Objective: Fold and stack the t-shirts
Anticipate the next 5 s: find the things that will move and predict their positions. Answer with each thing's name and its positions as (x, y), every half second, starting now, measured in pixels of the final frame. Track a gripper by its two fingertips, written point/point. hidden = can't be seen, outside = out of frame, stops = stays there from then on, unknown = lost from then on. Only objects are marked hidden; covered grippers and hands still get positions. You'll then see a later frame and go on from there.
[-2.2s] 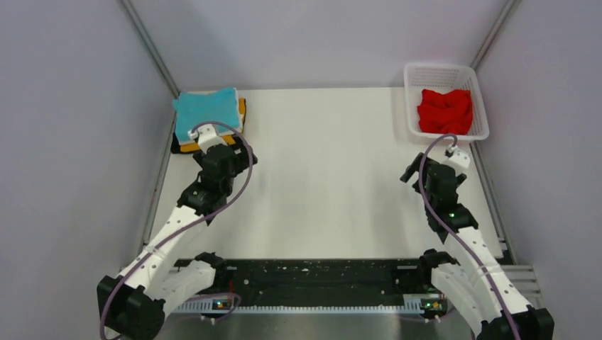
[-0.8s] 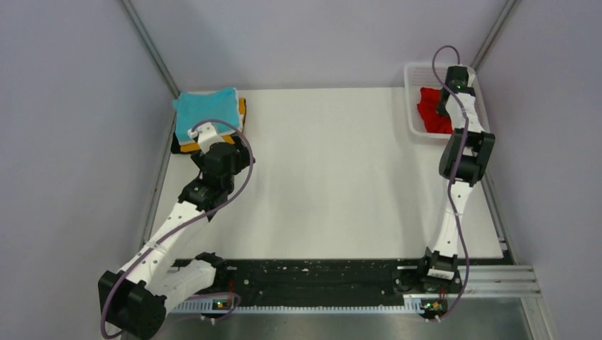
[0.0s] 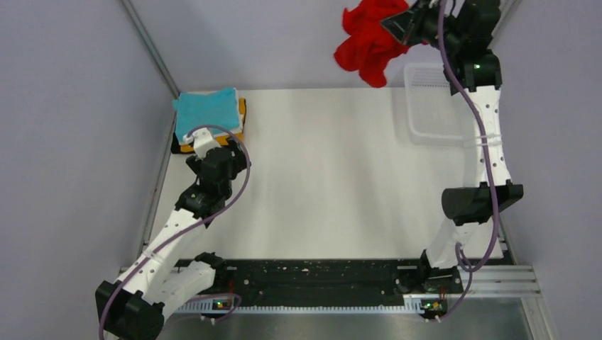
red t-shirt: (373, 39) (338, 113) (327, 155) (327, 155) (328, 155) (330, 154) (328, 153) (324, 153) (323, 151) (307, 136) (289, 128)
robot's left gripper: (214, 164)/(239, 152) (219, 172)/(244, 159) (248, 161)/(270, 150) (273, 159)/(293, 149) (287, 165)/(303, 154) (301, 159)/(301, 159) (292, 160)/(292, 160) (287, 159)/(287, 159) (268, 144)/(268, 144) (221, 78)/(221, 78) (141, 78)/(141, 78)
robot's right gripper: (383, 20)/(384, 20) (329, 126)/(332, 125) (349, 136)/(376, 134) (366, 160)/(394, 160) (372, 159)/(400, 160) (374, 157)/(402, 160) (364, 171)/(384, 174) (348, 162)/(352, 162) (369, 148)/(369, 148) (398, 85)/(399, 85) (437, 82)/(437, 82)

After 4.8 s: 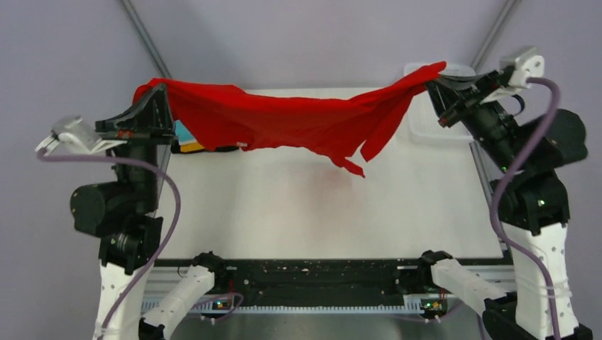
red t-shirt: (287, 118) (301, 138) (320, 154) (325, 154) (325, 153) (325, 153) (325, 153) (325, 152) (321, 157) stops
robot's left gripper: (163, 80)/(163, 80) (148, 25)/(148, 25) (234, 117)/(257, 114) (241, 115)/(266, 107) (284, 191)/(310, 190) (294, 242)/(315, 243) (298, 244)/(310, 243) (291, 235)/(291, 235) (248, 230)/(248, 230) (254, 226)/(254, 226) (257, 224)/(257, 224)
robot's right gripper: (424, 72)/(425, 72) (431, 86)/(432, 86) (372, 149)/(394, 147) (372, 148)/(399, 147) (401, 147)/(428, 157) (417, 134)/(442, 151) (411, 136)/(436, 152) (409, 142)/(434, 157) (413, 182)/(438, 196) (410, 203)/(430, 216) (408, 207)/(419, 214)

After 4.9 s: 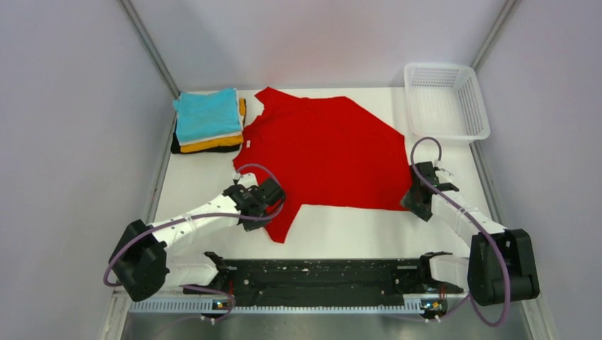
red t-shirt: (320, 159) (320, 159) (321, 148) (323, 135) (326, 126) (328, 164) (329, 197) (322, 210) stops
robot's left gripper: (257, 224)/(257, 224) (257, 225)/(257, 225) (261, 207)/(261, 207) (252, 150)/(252, 150) (214, 83)/(214, 83) (62, 36)/(62, 36) (150, 29)/(150, 29) (259, 96)/(259, 96) (268, 112)/(268, 112) (258, 111)/(280, 107) (263, 126)/(284, 118)
robot's right gripper: (408, 207)/(420, 214) (409, 206)/(412, 208) (404, 201)/(404, 201) (415, 153)/(416, 153) (457, 83)/(457, 83) (573, 43)/(574, 43) (517, 64)/(518, 64) (417, 126)/(417, 126) (400, 135)/(400, 135) (396, 125)/(417, 132) (377, 132)/(402, 136)

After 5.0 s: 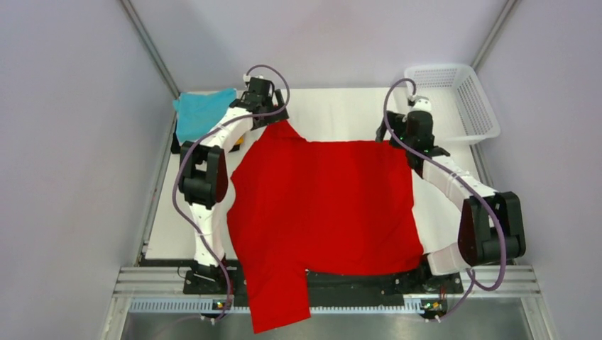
red t-shirt: (319, 212) (319, 212) (319, 212) (319, 212) (319, 212) (319, 212) (319, 212) (319, 211) (319, 211) (319, 211) (321, 196)
robot's left gripper: (262, 126)/(284, 118) (271, 141)/(286, 134) (276, 138)/(286, 132) (292, 119)/(292, 119) (299, 106)/(301, 105) (273, 119)/(281, 115) (285, 126)/(290, 123) (300, 109)/(307, 102) (279, 108)/(298, 97) (272, 143)/(292, 134) (266, 129)/(285, 118)
robot's right gripper: (377, 131)/(403, 136) (363, 161)/(387, 164) (363, 164)/(387, 167) (364, 162)/(388, 165) (368, 164)/(392, 168) (369, 166)/(393, 169) (369, 166)/(394, 169) (372, 167)/(397, 170) (374, 165)/(399, 169) (371, 154)/(396, 159) (370, 137)/(393, 144)

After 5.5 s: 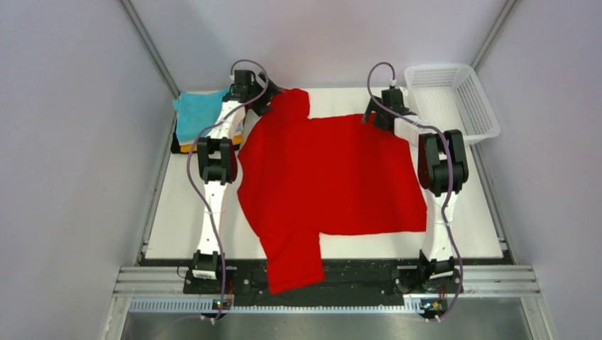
red t-shirt: (324, 181) (324, 178) (324, 178) (324, 178) (324, 178) (324, 178) (324, 176) (325, 174) (325, 172) (326, 168) (326, 158)
robot's left gripper: (271, 109)/(283, 93) (272, 104)/(283, 88) (270, 108)/(294, 96) (259, 228)/(282, 224) (269, 273)/(285, 272) (284, 278)/(284, 278) (291, 260)/(291, 260) (297, 253)/(297, 253) (295, 241)/(295, 241) (288, 206)/(288, 206) (283, 171)/(283, 171)
robot's right gripper: (366, 121)/(387, 128) (363, 121)/(385, 127) (368, 126)/(393, 131) (384, 167)/(410, 175) (388, 176)/(415, 183) (393, 177)/(419, 186) (403, 203)/(426, 220) (404, 217)/(420, 232) (411, 222)/(411, 222) (408, 204)/(408, 204) (406, 177)/(406, 177)

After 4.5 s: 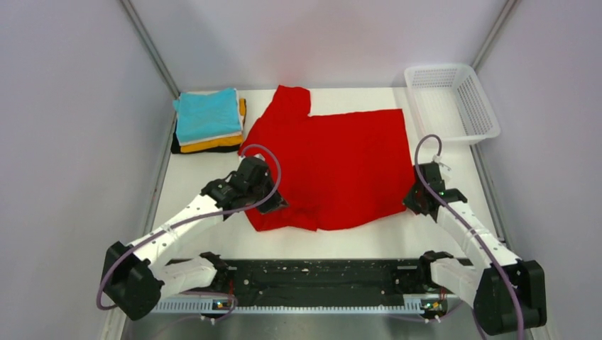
red t-shirt: (326, 167) (326, 158) (325, 152) (325, 151) (325, 151) (325, 151) (325, 151) (325, 151) (325, 164) (322, 192) (321, 201)
robot's left gripper: (288, 205)/(288, 205) (282, 170)/(282, 170) (275, 149)/(275, 149) (255, 139)/(270, 127) (279, 160)/(298, 148) (278, 152)/(298, 142) (268, 123)/(286, 111) (274, 162)/(295, 152) (265, 194)/(285, 181) (254, 233)/(273, 217) (258, 215)/(279, 200)
robot's right gripper: (408, 202)/(408, 203) (406, 176)/(406, 176) (400, 162)/(401, 163) (391, 151)/(409, 158) (368, 155)/(393, 162) (368, 160)/(393, 166) (372, 160)/(398, 166) (366, 163)/(390, 169) (366, 183)/(390, 190) (365, 212)/(389, 220) (369, 213)/(393, 222)

